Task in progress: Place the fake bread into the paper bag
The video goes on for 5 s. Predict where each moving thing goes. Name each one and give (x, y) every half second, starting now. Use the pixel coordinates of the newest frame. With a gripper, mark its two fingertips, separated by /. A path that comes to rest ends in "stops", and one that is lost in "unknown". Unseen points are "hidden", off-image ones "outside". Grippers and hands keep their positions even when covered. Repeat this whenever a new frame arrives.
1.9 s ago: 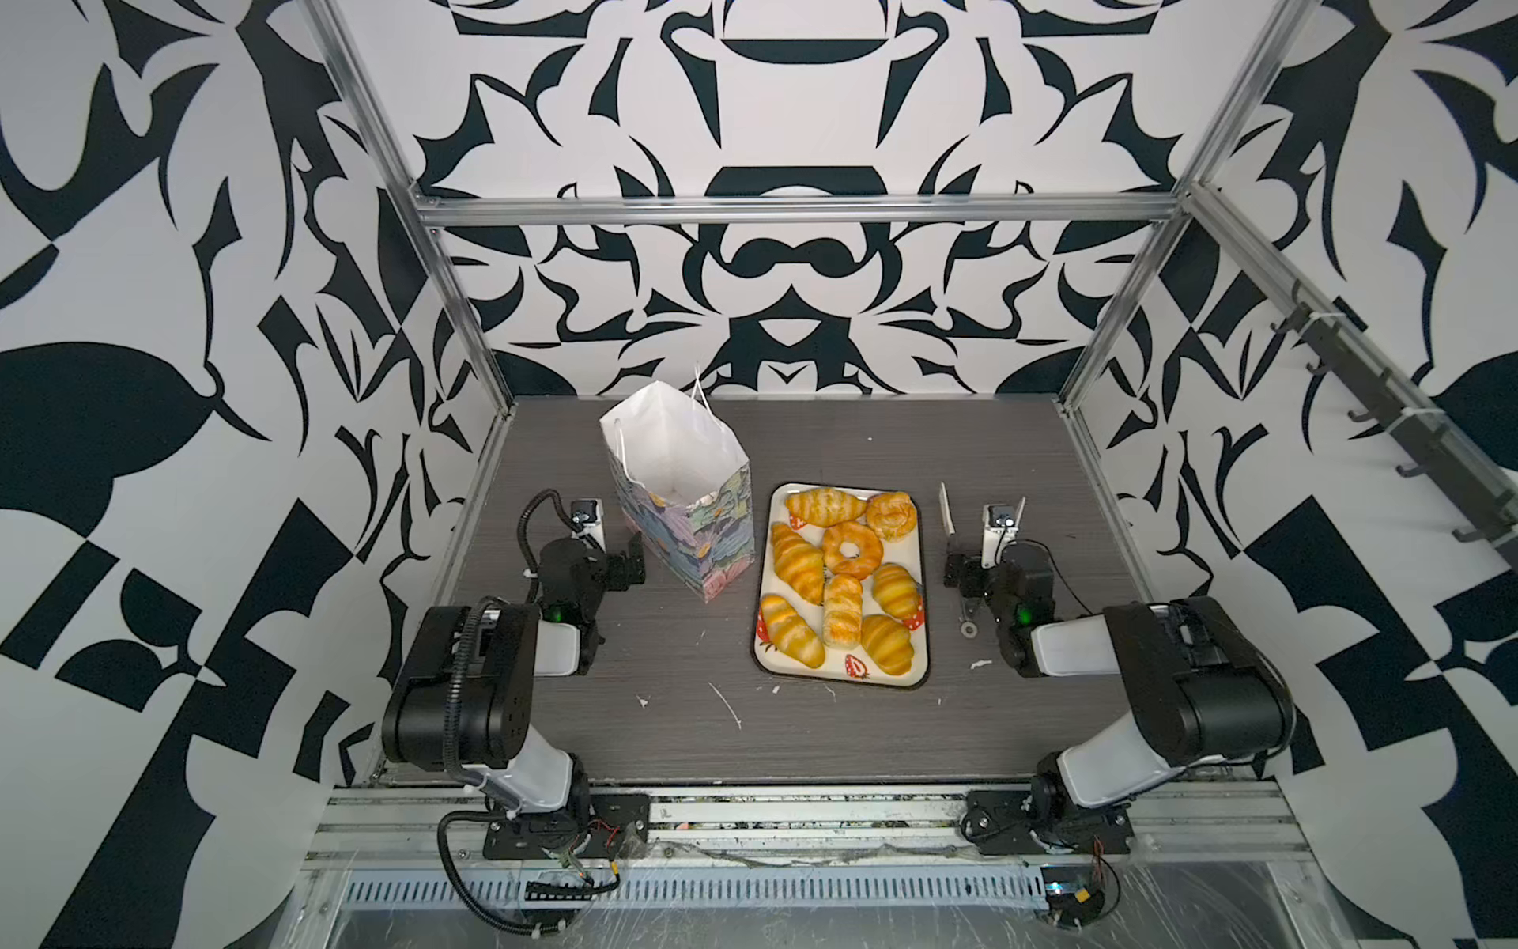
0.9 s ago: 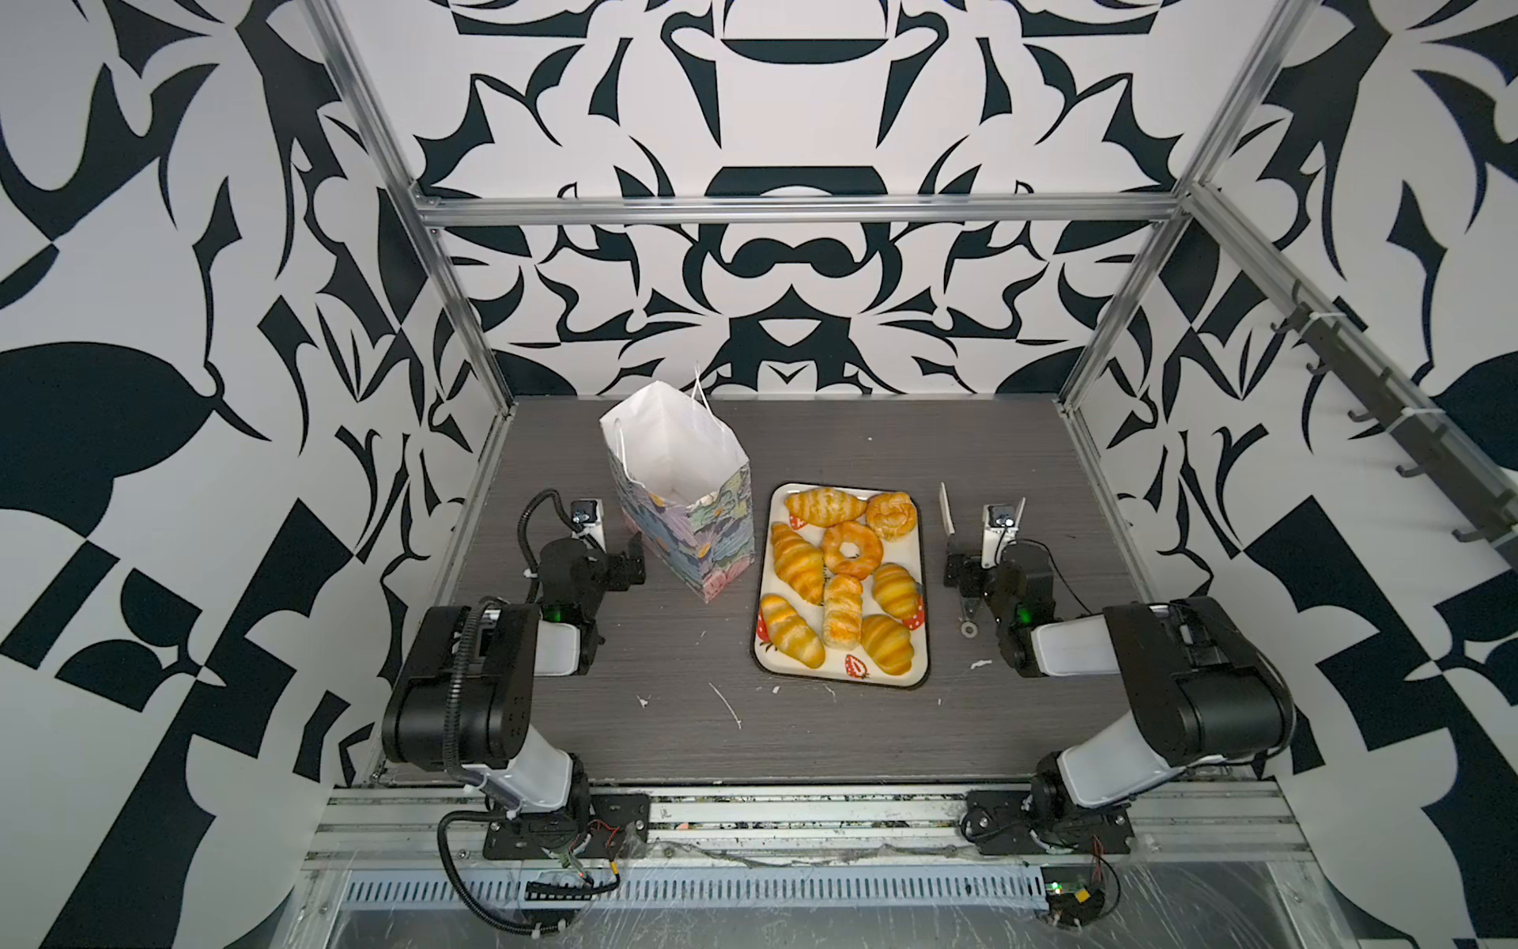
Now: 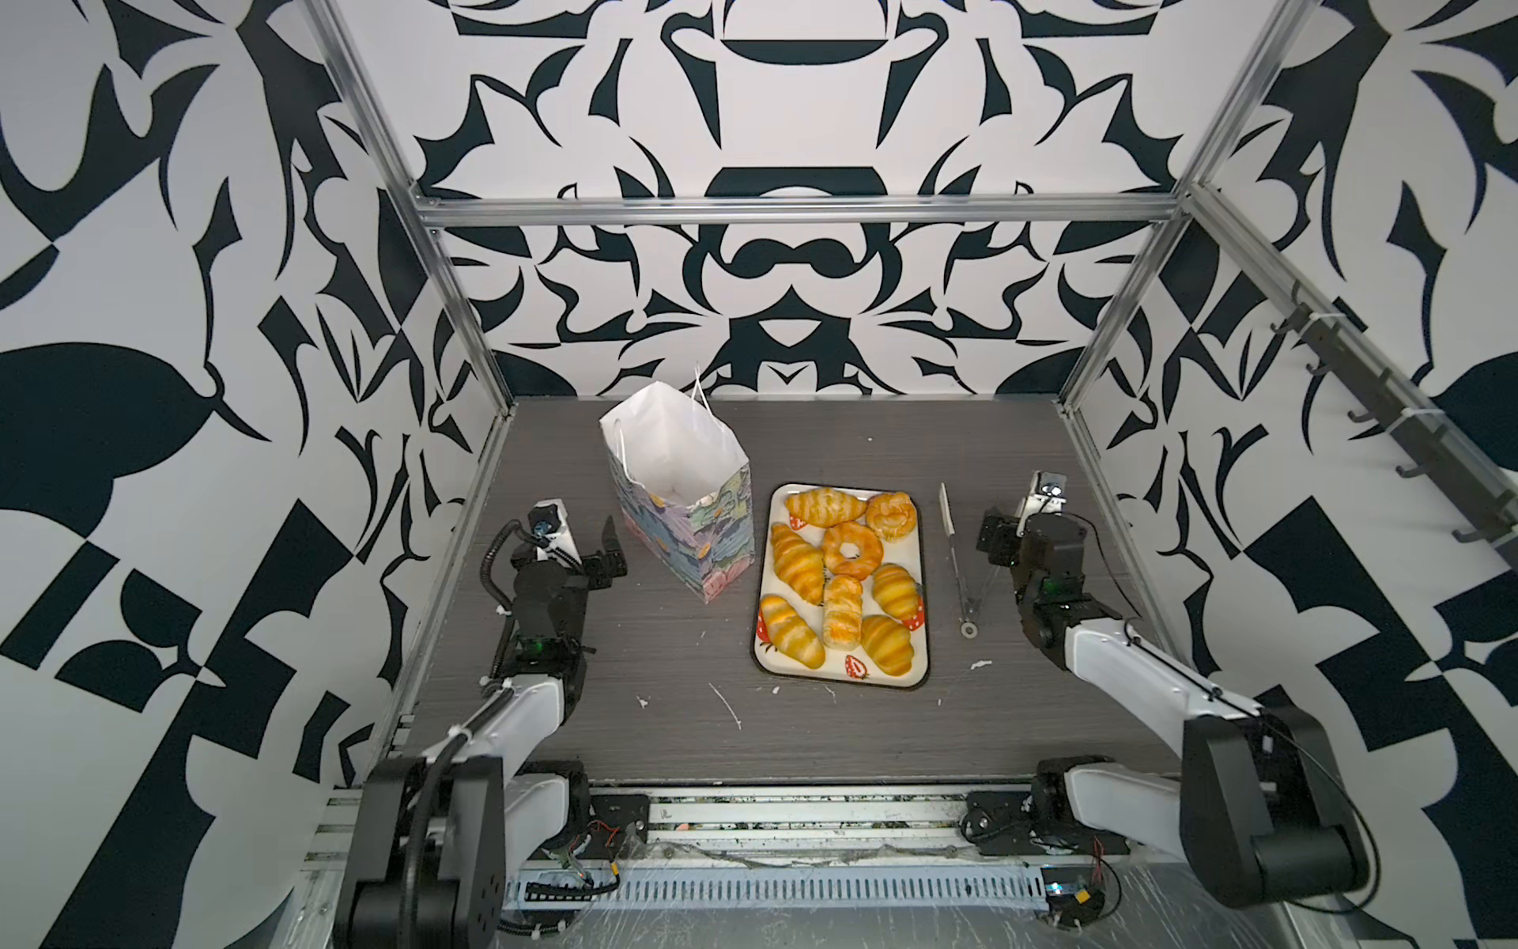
robot's left gripper: (545, 529)/(607, 518) (513, 531)/(571, 496) (525, 480)/(587, 449) (562, 487)/(617, 460) (585, 496)/(621, 465) (595, 483)/(623, 456) (598, 476)/(621, 455) (607, 468)/(625, 454) stops
robot's right gripper: (997, 509)/(1055, 520) (1049, 486)/(1115, 524) (1043, 519)/(1112, 548) (1031, 530)/(1096, 551) (1019, 541)/(1078, 559) (1009, 550)/(1066, 566) (1001, 555)/(1060, 570) (997, 557)/(1058, 574) (990, 559)/(1054, 577) (978, 558)/(1044, 577) (963, 563)/(1027, 580)

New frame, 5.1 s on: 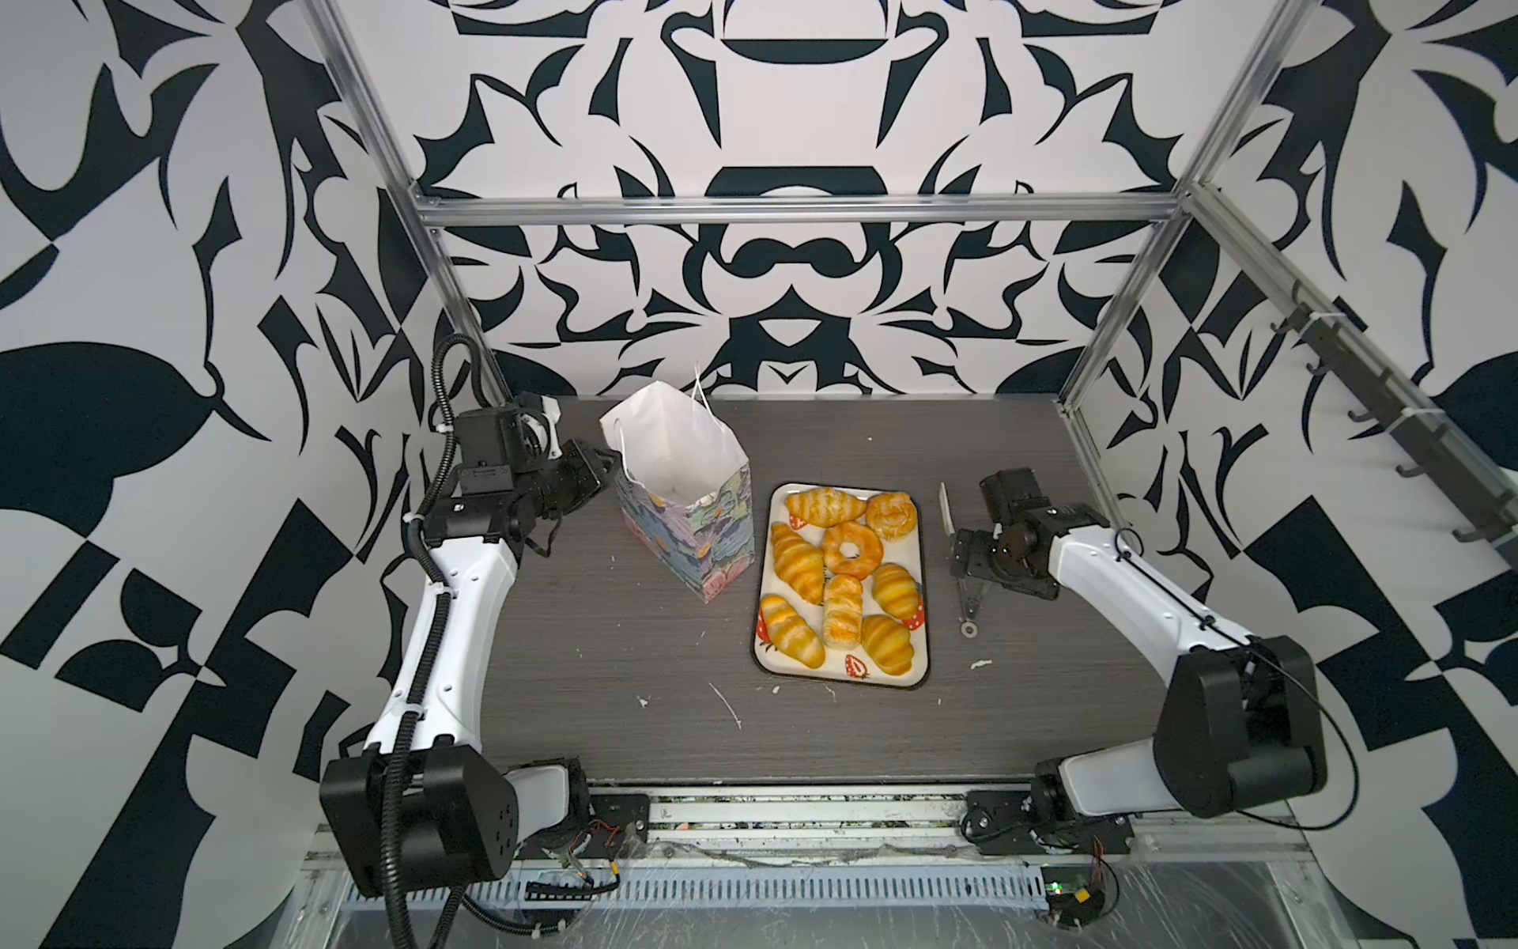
metal tongs with white tips: (975, 558) (975, 558) (973, 557) (971, 556) (969, 555) (966, 555) (969, 554) (975, 550) (986, 540) (978, 533) (961, 522)
robot's right gripper: (962, 566)/(1025, 582) (949, 570)/(1010, 584) (943, 571)/(1002, 582) (946, 571)/(1003, 581) (948, 569)/(1000, 581) (950, 570)/(995, 580) (954, 570)/(991, 578) (959, 563)/(995, 571) (971, 559)/(1004, 566) (964, 551)/(998, 554) (947, 540)/(982, 541)

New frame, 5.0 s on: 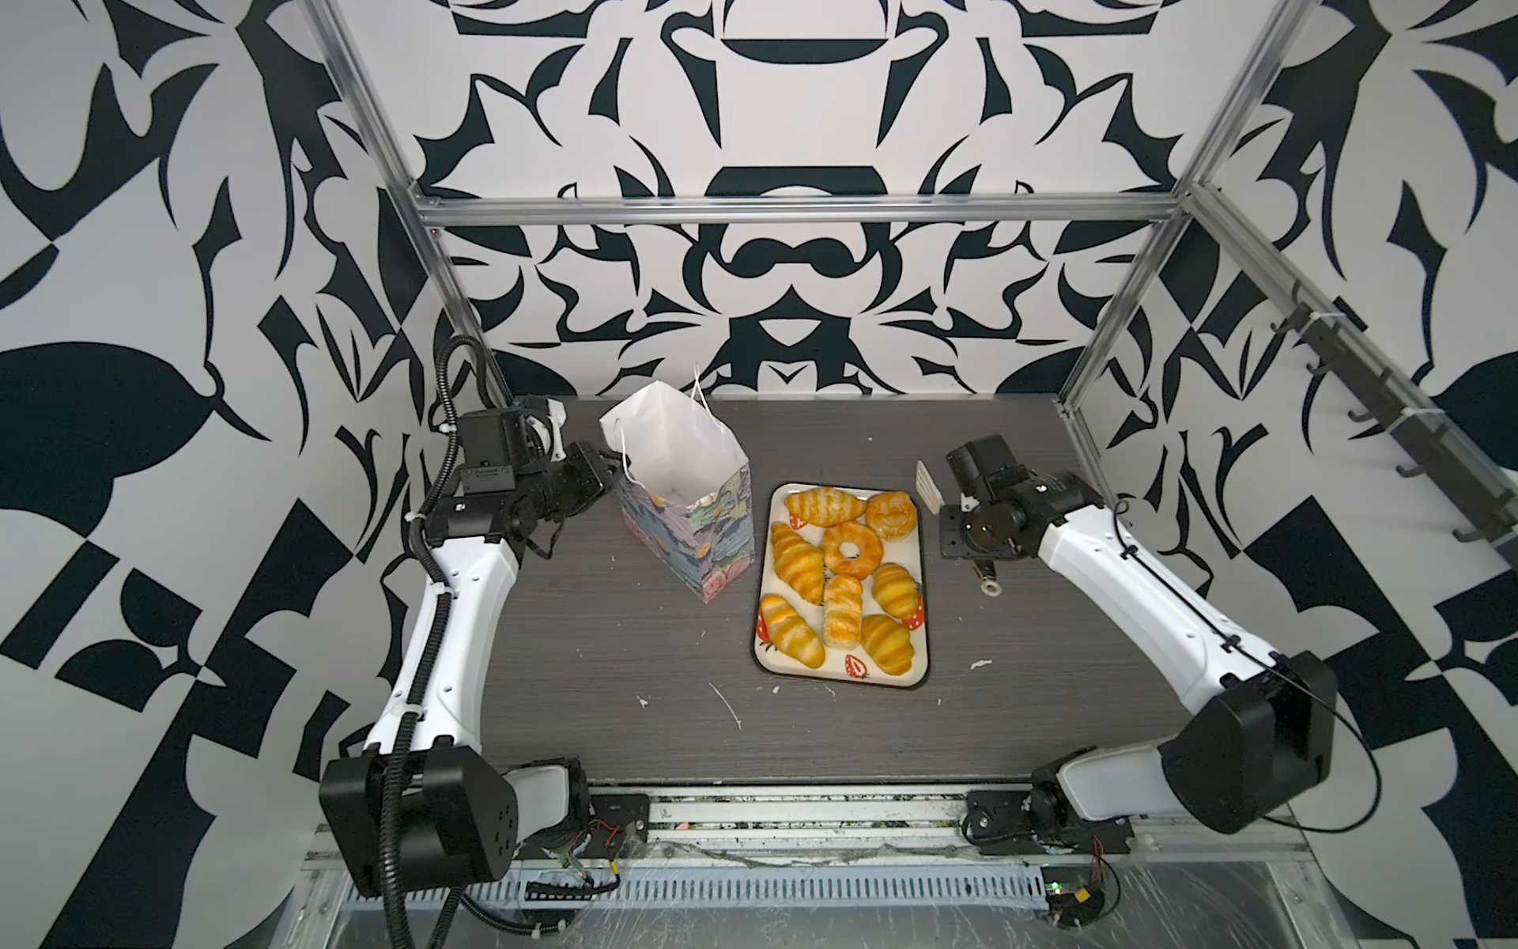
metal tongs with white tips: (961, 522) (942, 524) (923, 527) (915, 529) (913, 539) (916, 540) (918, 539) (917, 535) stops
robot's right gripper: (947, 540)/(982, 541) (922, 541)/(958, 540) (910, 548)/(949, 547) (901, 551)/(940, 550) (899, 558)/(937, 557) (903, 559)/(940, 564) (902, 559)/(938, 563) (900, 561)/(936, 565) (900, 557)/(935, 560) stops

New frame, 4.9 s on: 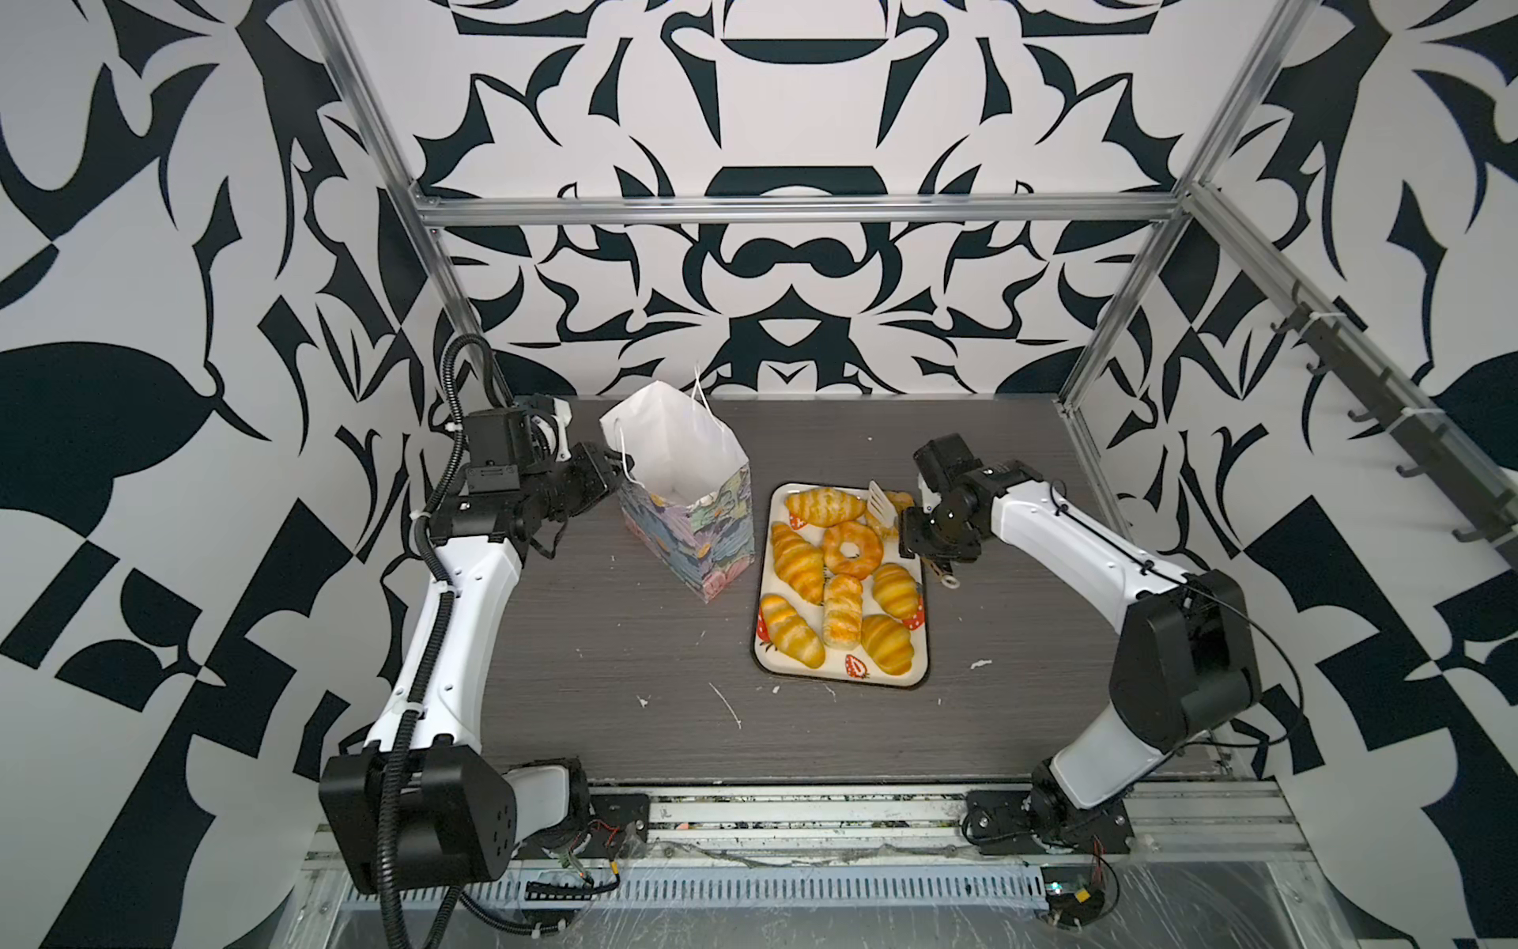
metal tongs with white tips: (913, 527) (911, 531) (908, 539) (908, 534) (917, 521) (911, 497) (854, 470) (789, 470) (740, 477) stops
round golden bun: (894, 512) (894, 512) (894, 512) (894, 510) (899, 492) (877, 462) (802, 422) (733, 422) (686, 432) (686, 439) (686, 445)
robot's right gripper: (900, 550)/(937, 553) (897, 554)/(935, 557) (892, 558)/(930, 560) (899, 557)/(927, 558) (909, 541)/(935, 541) (899, 519)/(926, 518) (844, 493)/(872, 486) (780, 495)/(807, 483) (735, 499)/(761, 486) (730, 509)/(756, 495) (724, 513)/(755, 496)

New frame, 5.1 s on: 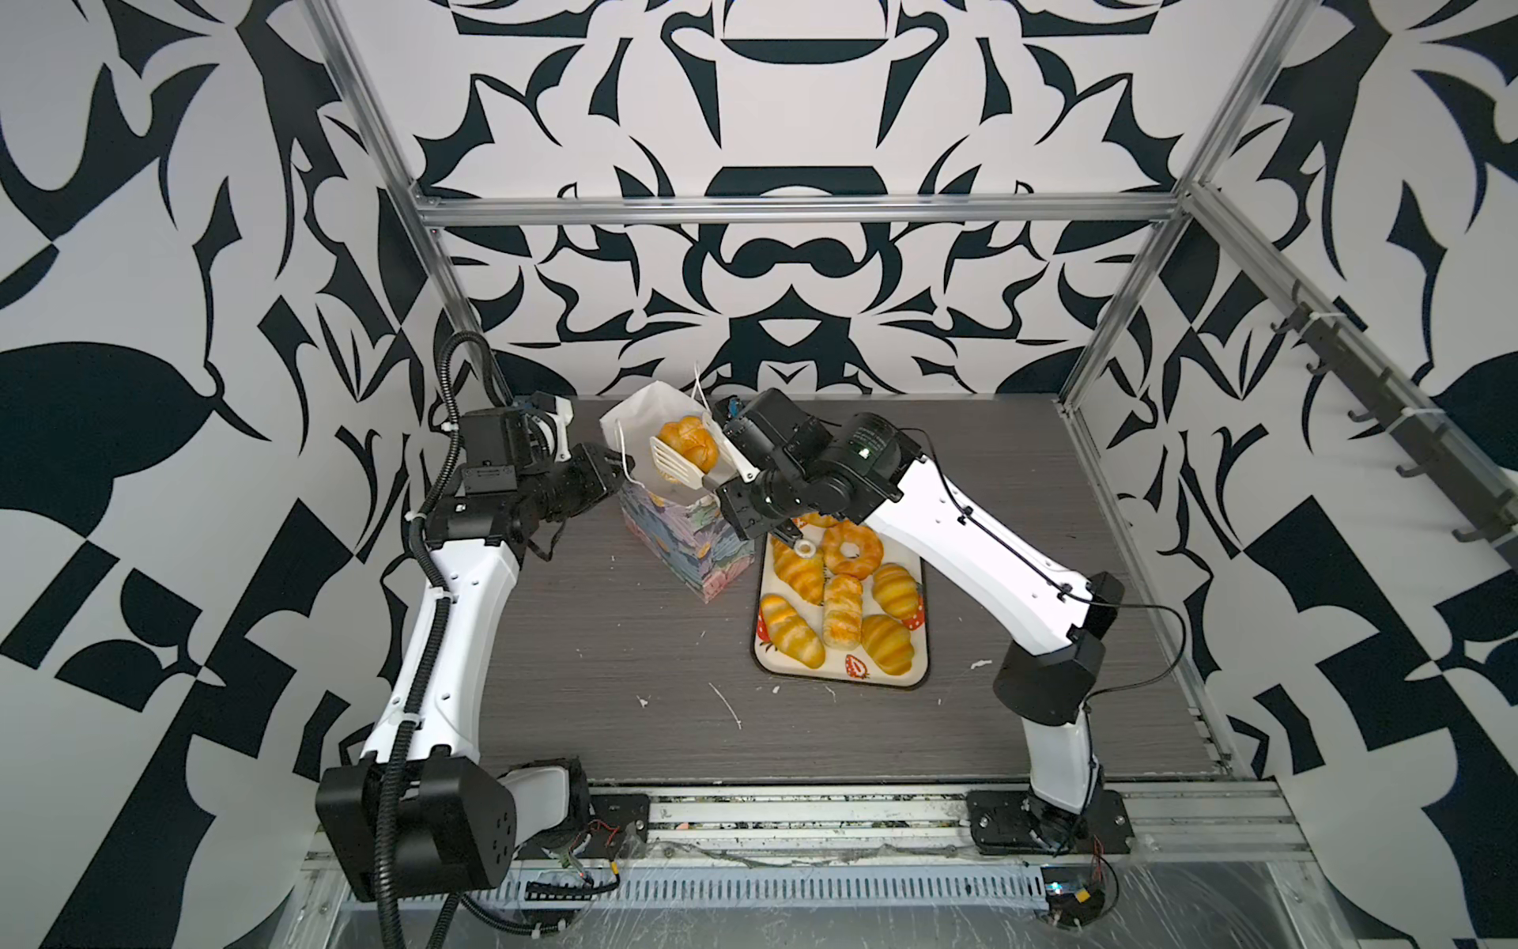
metal tongs with white tips: (733, 486) (733, 478) (752, 466) (812, 462) (880, 475) (905, 506) (916, 535) (923, 567) (931, 599) (927, 607) (922, 608)
robot's right gripper: (722, 514)/(756, 496) (720, 509)/(758, 488) (738, 493)/(777, 472) (799, 494)/(841, 473) (862, 498)/(904, 486) (886, 526)/(925, 519) (907, 566)/(945, 559) (930, 605)/(969, 600) (923, 625)/(962, 620) (914, 632)/(952, 627) (908, 631)/(944, 625)

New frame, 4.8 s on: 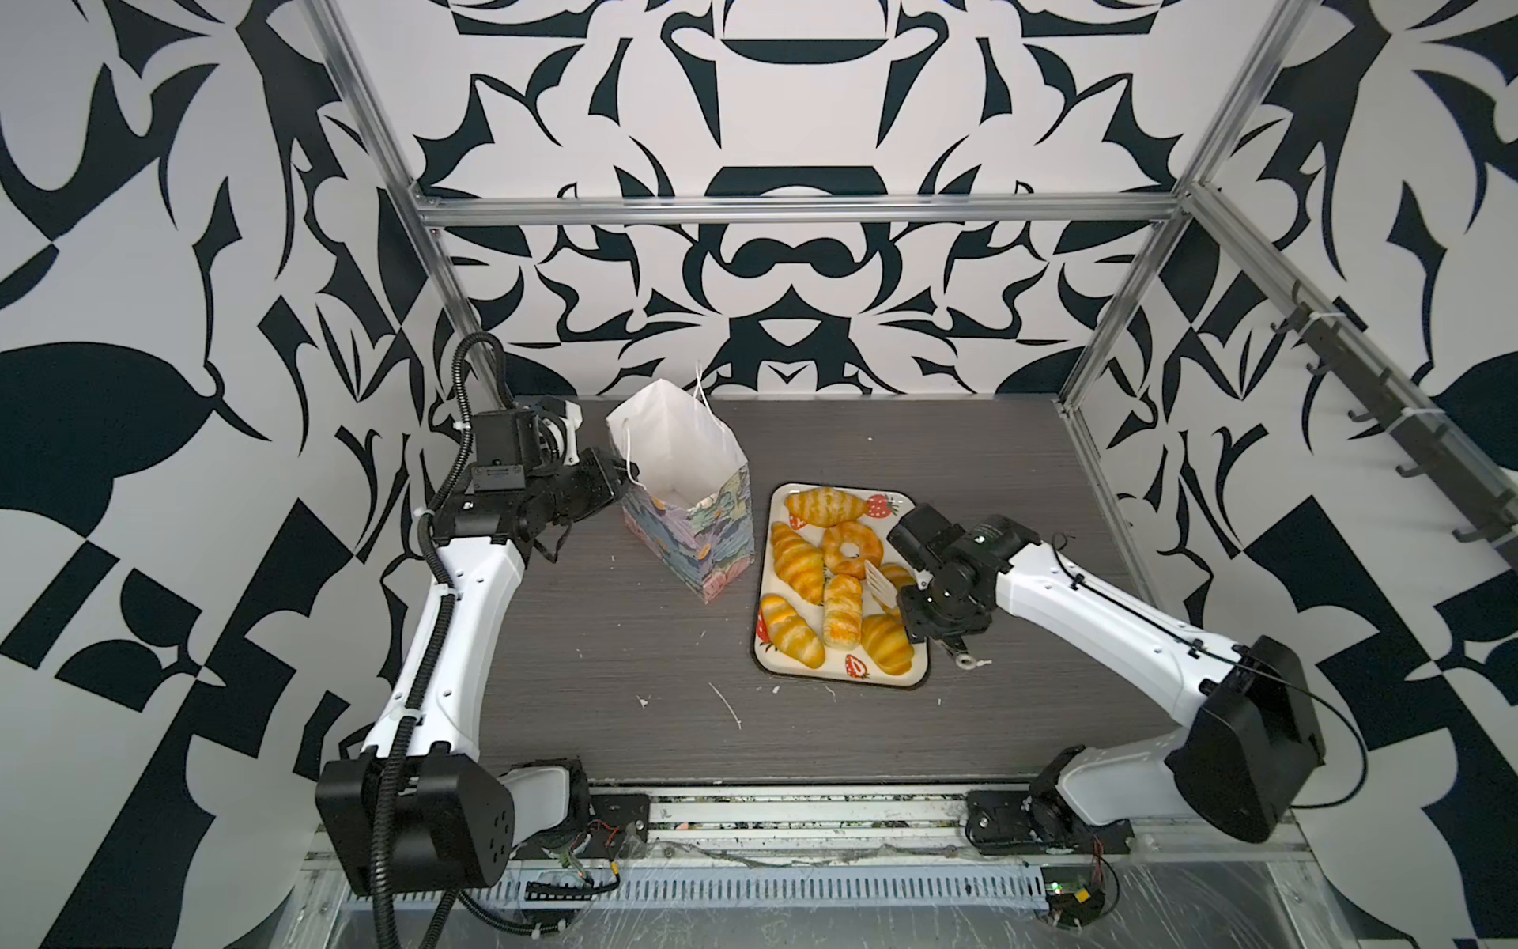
metal tongs with white tips: (923, 607) (920, 610) (920, 610) (922, 610) (928, 603) (928, 583) (924, 550) (909, 524) (862, 490) (802, 464) (748, 478)
oval striped bread roll: (897, 591) (899, 588) (899, 587) (899, 586) (902, 572) (902, 544) (890, 504) (868, 479) (818, 442) (755, 412) (698, 431)
robot's right gripper: (910, 631)/(946, 626) (909, 635)/(945, 629) (911, 638)/(944, 632) (915, 637)/(943, 632) (922, 628)/(949, 624) (919, 603)/(946, 600) (912, 566)/(938, 563) (896, 543)/(923, 539) (860, 515)/(887, 507) (795, 485)/(821, 474) (740, 501)/(765, 487)

